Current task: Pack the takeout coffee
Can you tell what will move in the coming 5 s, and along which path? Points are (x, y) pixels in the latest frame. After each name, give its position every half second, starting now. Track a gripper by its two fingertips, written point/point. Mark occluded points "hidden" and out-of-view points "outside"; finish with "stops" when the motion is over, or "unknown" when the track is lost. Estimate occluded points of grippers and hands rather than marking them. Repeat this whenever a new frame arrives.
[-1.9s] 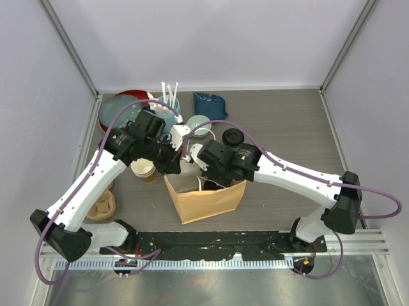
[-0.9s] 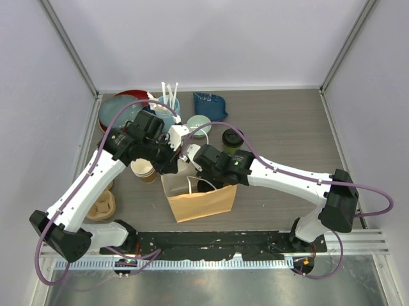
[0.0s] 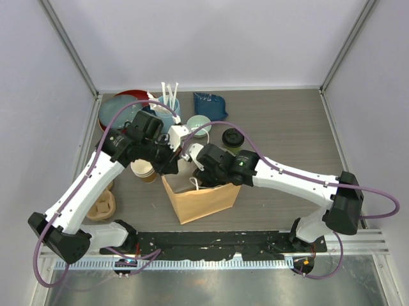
brown paper bag: (201, 189) (201, 190) (202, 189) (203, 189) (202, 190) (202, 190) (202, 188) (201, 188) (201, 187) (198, 189) (187, 188)
black-lidded coffee cup: (210, 185) (214, 185) (215, 185) (216, 185) (216, 185) (215, 185) (216, 189) (216, 190) (216, 191) (212, 194) (203, 193)
robot's left gripper: (178, 172)/(178, 172) (178, 174)/(178, 174) (179, 174)/(179, 174) (181, 174)/(181, 174) (181, 175)/(181, 175) (181, 175)/(181, 176) (179, 174)/(179, 174) (179, 174)/(179, 174) (179, 174)/(179, 174) (174, 178)/(174, 178) (163, 176)/(163, 176)
robot's right gripper: (211, 182)/(218, 172) (207, 177)/(218, 163) (206, 176)/(217, 162) (206, 179)/(216, 164) (202, 179)/(213, 164) (201, 179)/(211, 165) (207, 182)/(216, 167) (198, 169)/(210, 156) (204, 160)/(217, 147) (245, 115)/(258, 112) (228, 129)/(236, 126)

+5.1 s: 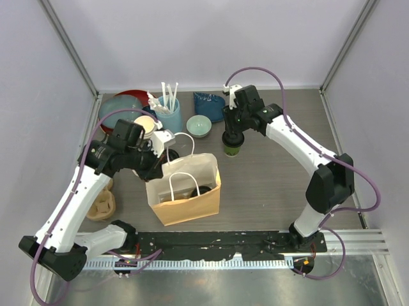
brown paper bag: (185, 187) (185, 187) (185, 187) (187, 187) (192, 187) (197, 186) stops
black-lidded coffee cup: (201, 193) (201, 193) (202, 193) (203, 193) (208, 192) (213, 191) (213, 188) stops
green cup with black lid: (233, 142) (233, 142) (235, 141) (239, 138) (243, 122) (222, 125) (220, 126) (219, 123) (191, 146) (183, 162) (182, 176)
robot's left gripper: (162, 175)/(162, 175) (162, 175)/(162, 175) (162, 176)/(162, 176) (164, 176)/(165, 176) (169, 175)/(169, 175) (175, 174)/(175, 174) (174, 168)/(177, 173) (166, 159)/(173, 170) (162, 162)/(166, 168) (167, 169)/(167, 169) (169, 171)/(169, 171)
robot's right gripper: (226, 130)/(234, 127) (221, 137)/(227, 133) (224, 138)/(226, 136) (231, 136)/(231, 136) (240, 119)/(240, 118) (225, 124)/(225, 124) (219, 133)/(220, 133) (228, 124)/(228, 124) (195, 146)/(195, 146) (185, 161)/(185, 161) (181, 177)/(181, 177)

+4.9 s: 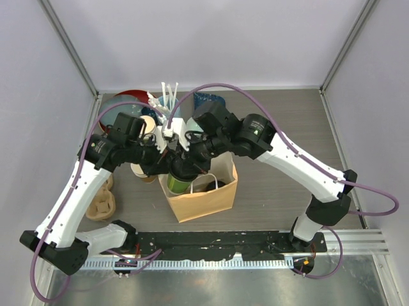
black-lidded coffee cup: (215, 187) (216, 187) (218, 188) (217, 188) (215, 187) (215, 187) (218, 196) stops
green cup with black lid: (181, 175) (182, 183) (187, 187) (188, 189) (186, 189) (186, 190) (190, 198) stops
robot's right gripper: (182, 174)/(182, 174) (181, 186)/(181, 186) (187, 190)/(187, 190) (189, 193)/(189, 193) (189, 192)/(189, 192) (188, 194)/(187, 188) (185, 196)/(182, 179) (183, 181)/(185, 159) (184, 170)/(190, 146) (205, 128)/(226, 110) (272, 100)/(298, 98)

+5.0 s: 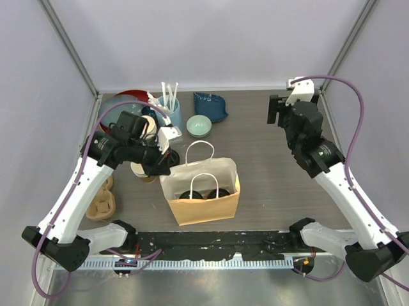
robot's left gripper: (171, 172)/(171, 173) (171, 172)/(171, 172) (170, 167)/(173, 174) (159, 150)/(171, 167) (134, 117)/(142, 120) (146, 109)/(153, 110) (151, 105)/(154, 105) (152, 106)/(156, 107) (154, 107)/(154, 107) (153, 107)/(153, 107) (149, 101)/(149, 101)
robot's right gripper: (274, 105)/(299, 104) (274, 126)/(296, 127) (270, 126)/(291, 126) (265, 126)/(286, 125) (261, 128)/(280, 126) stops

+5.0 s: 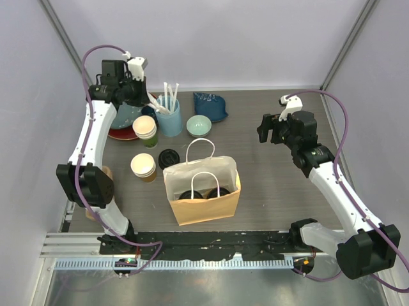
robot's left gripper: (149, 101)/(149, 101) (148, 100)/(148, 100) (150, 105)/(152, 105) (148, 106)/(153, 107) (151, 110)/(155, 111) (151, 108)/(155, 108) (153, 108)/(155, 108) (153, 109)/(154, 109) (149, 103)/(149, 103) (147, 101)/(148, 101) (148, 107)/(149, 108)

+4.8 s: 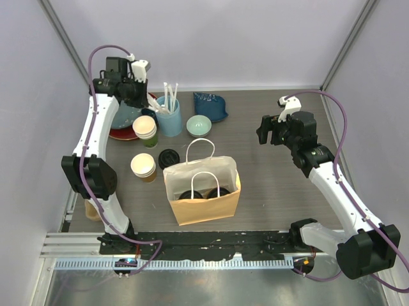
white wrapped straw: (159, 110) (160, 111) (159, 110) (156, 107) (148, 99) (150, 93) (164, 108) (163, 109) hidden (220, 118) (221, 135)
robot's left gripper: (148, 105)/(148, 105) (147, 107)/(149, 107) (148, 108)/(148, 108) (141, 101)/(141, 101) (132, 96)/(132, 96) (124, 99)/(124, 99) (135, 116)/(135, 116) (140, 123)/(140, 123) (128, 114)/(146, 131) (124, 111)/(147, 126) (125, 112)/(148, 126)
robot's right gripper: (258, 131)/(277, 128) (258, 131)/(277, 128) (258, 131)/(277, 128) (258, 131)/(277, 127) (257, 130)/(277, 126) (227, 122)/(243, 104) (165, 141)/(169, 116) (155, 116)/(158, 102) (162, 109)/(162, 109) (210, 98)/(210, 98) (212, 151)/(212, 151)

